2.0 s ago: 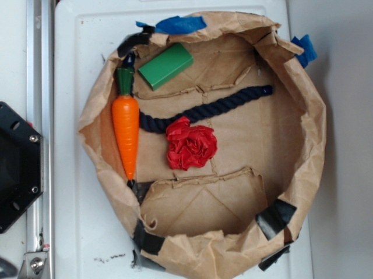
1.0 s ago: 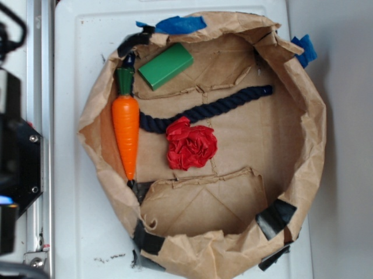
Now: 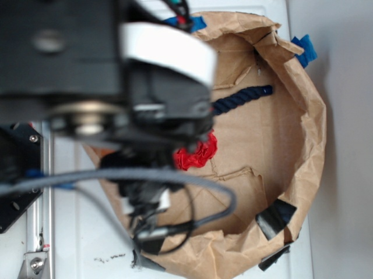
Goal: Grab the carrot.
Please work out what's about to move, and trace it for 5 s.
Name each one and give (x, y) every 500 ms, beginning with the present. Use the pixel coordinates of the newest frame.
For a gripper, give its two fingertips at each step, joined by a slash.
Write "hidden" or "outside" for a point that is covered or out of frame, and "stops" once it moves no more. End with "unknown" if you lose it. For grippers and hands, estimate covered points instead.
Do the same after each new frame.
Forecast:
orange toy carrot: (126, 126) (126, 126) (126, 126) (126, 126) (126, 126) (126, 126) (126, 126) (126, 126) hidden (119, 133) (121, 137)
robot's right gripper: (143, 117)/(151, 194) (168, 103)/(182, 172) (168, 103)/(182, 172) (170, 110)/(194, 173) (163, 129)/(205, 174) (160, 131)/(205, 171) (153, 138)/(200, 173) (129, 157)/(182, 180) (103, 174)/(155, 197) (108, 164)/(153, 195) (122, 151)/(166, 185)

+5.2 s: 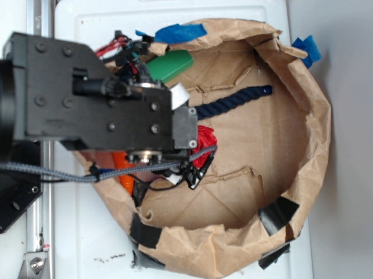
crumpled red paper ball: (191, 145) (193, 140) (195, 134) (205, 144) (201, 148) (200, 147) stops
robot's right gripper: (125, 138)/(170, 171) (139, 108)/(184, 139) (151, 90)/(194, 122) (174, 74)/(217, 110) (156, 96)/(196, 136) (141, 110)/(179, 152) (112, 125)/(150, 168) (94, 139)/(134, 179) (110, 130)/(152, 165) (112, 120)/(153, 155) (98, 124)/(138, 158)

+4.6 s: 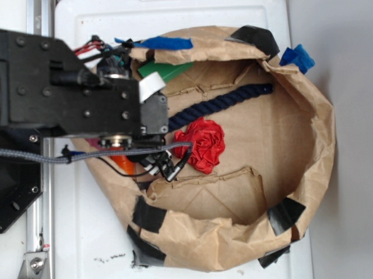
orange toy carrot: (118, 134) hidden hidden hidden hidden (148, 135) stops
crumpled red paper ball: (200, 145) (200, 144) (203, 142) (212, 138) (221, 134) (230, 131) (235, 129) (234, 137) (231, 143) stops
dark blue rope: (182, 110) (182, 110) (185, 108) (192, 101) (198, 94) (204, 88) stops
green rectangular block: (166, 66) hidden hidden hidden hidden hidden hidden hidden (212, 62) stops
robot's right gripper: (111, 121)/(151, 155) (94, 126)/(135, 160) (90, 135)/(137, 156) (117, 116)/(163, 138) (147, 108)/(186, 129) (175, 109)/(191, 120) (179, 100)/(195, 111) (164, 93)/(203, 117) (149, 100)/(194, 127) (138, 108)/(184, 134) (131, 112)/(175, 138)

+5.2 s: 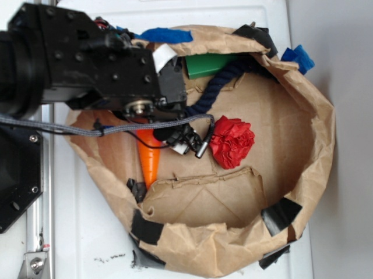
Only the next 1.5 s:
orange toy carrot: (148, 134) (150, 136) (152, 139) (154, 141)
robot's right gripper: (135, 114)/(178, 140) (139, 120)/(180, 144) (141, 122)/(175, 142) (146, 119)/(179, 142)

